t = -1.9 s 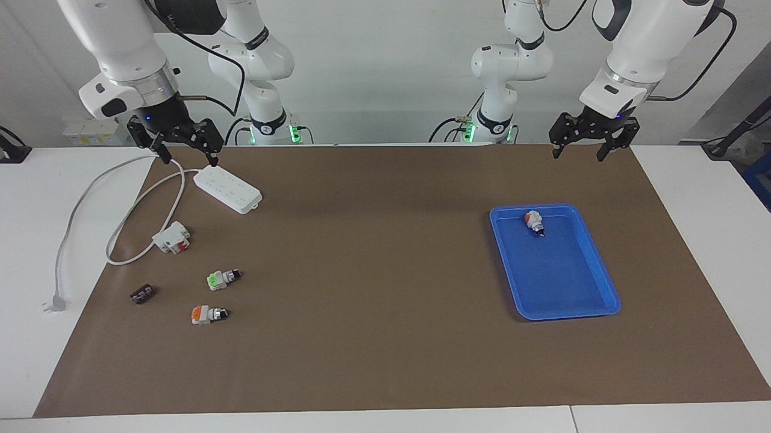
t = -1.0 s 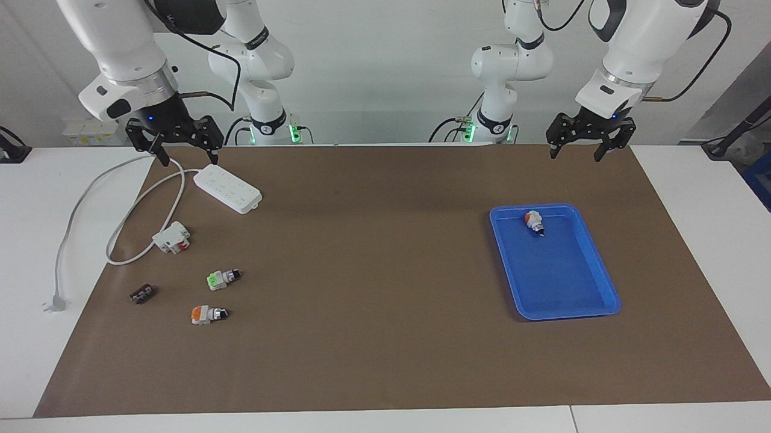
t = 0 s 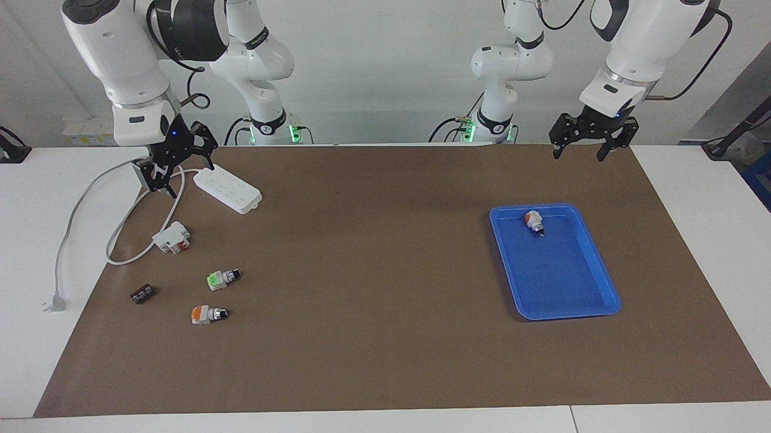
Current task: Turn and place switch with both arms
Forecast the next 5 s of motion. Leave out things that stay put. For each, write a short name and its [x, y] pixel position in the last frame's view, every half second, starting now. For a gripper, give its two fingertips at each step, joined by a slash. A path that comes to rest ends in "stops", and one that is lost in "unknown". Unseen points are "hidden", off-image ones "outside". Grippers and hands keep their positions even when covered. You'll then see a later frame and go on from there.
white rotary switch with green and orange blocks: [223, 279] [223, 279] [223, 279] [223, 279] [223, 279] [223, 279] [223, 278] [223, 276] [233, 266] [269, 236] [305, 215]
robot's left gripper: [558, 156]/[599, 157] [551, 162]/[590, 163] [549, 161]/[589, 163] [548, 161]/[588, 163] [548, 161]/[588, 163] [546, 165]/[585, 167] [546, 165]/[585, 167] [545, 166]/[585, 168] [546, 166]/[585, 168] [546, 167]/[585, 169] [518, 161]/[549, 166]
robot's right gripper: [174, 194]/[209, 169] [192, 225]/[207, 193] [206, 256]/[206, 226] [214, 275]/[208, 248] [218, 289]/[209, 263] [221, 293]/[213, 268] [222, 290]/[216, 271] [219, 288]/[217, 275] [231, 275]/[230, 262] [263, 251]/[261, 237] [308, 225]/[306, 211]

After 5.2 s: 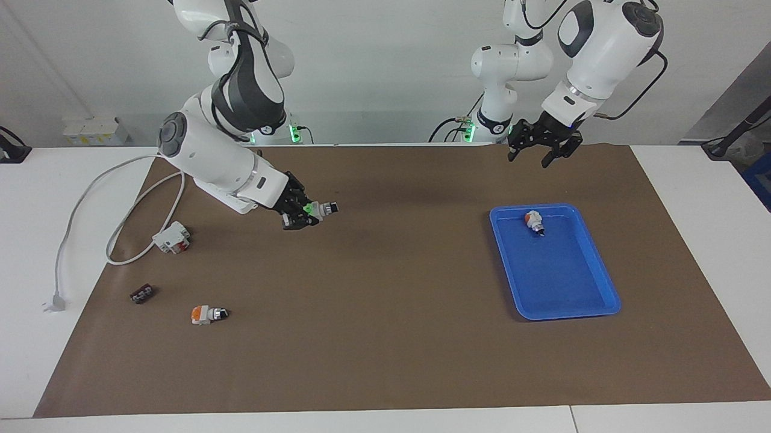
white rotary switch with green and orange blocks: [319, 209] [373, 176] [386, 164] stops
robot's left gripper: [503, 157]/[533, 162] [457, 159]/[474, 163] [431, 161]/[434, 161] [410, 161]/[411, 158] [408, 160]/[408, 156] [402, 158]/[403, 154] stops
robot's right gripper: [323, 219]/[321, 205] [370, 190]/[369, 176] [382, 179]/[381, 165] stops

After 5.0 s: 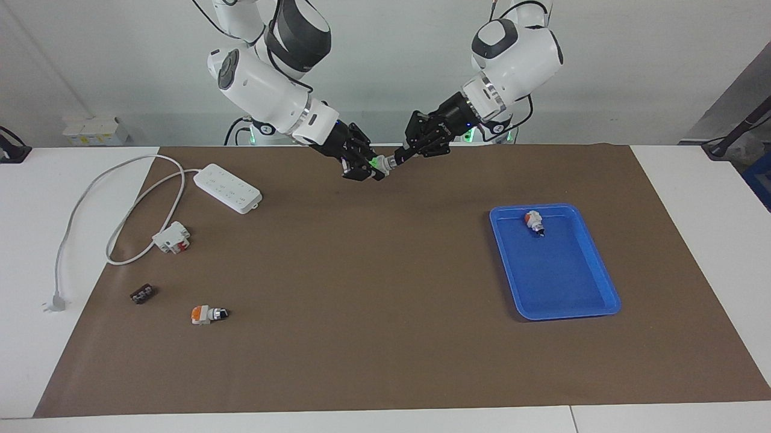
white rotary switch with green and orange blocks: [384, 162] [382, 161] [382, 161] [382, 161] [382, 162] [398, 177] [469, 198] [535, 207] [554, 207] [568, 215] [542, 235]
robot's left gripper: [397, 157]/[400, 159] [394, 155]/[396, 157] [394, 154]/[397, 157] [395, 155]/[397, 158] [394, 155]/[396, 158] [404, 163]/[407, 166] [481, 189]/[484, 191] [551, 194]/[554, 195] [560, 201]/[563, 201] [574, 208]/[577, 209] [584, 194]/[592, 195]
robot's right gripper: [382, 177]/[381, 164] [379, 176]/[379, 163] [379, 176]/[378, 163] [379, 176]/[379, 163] [380, 177]/[380, 162] [374, 183]/[375, 155] [353, 194]/[354, 167] [300, 206]/[309, 179] [250, 204]/[279, 176] [209, 205]/[253, 189] [188, 194]/[232, 191]

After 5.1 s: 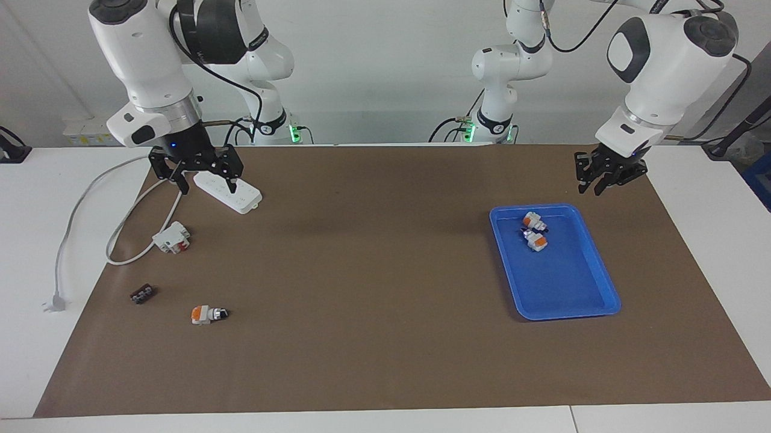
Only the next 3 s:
robot's left gripper: [583, 189]/[597, 191] [578, 166]/[604, 170] [568, 166]/[611, 170] stops
robot's right gripper: [188, 191]/[232, 190] [187, 174]/[231, 174] [188, 169]/[232, 169] [188, 166]/[232, 166] [187, 165]/[231, 165] [175, 162]/[219, 163] [175, 159]/[219, 160]

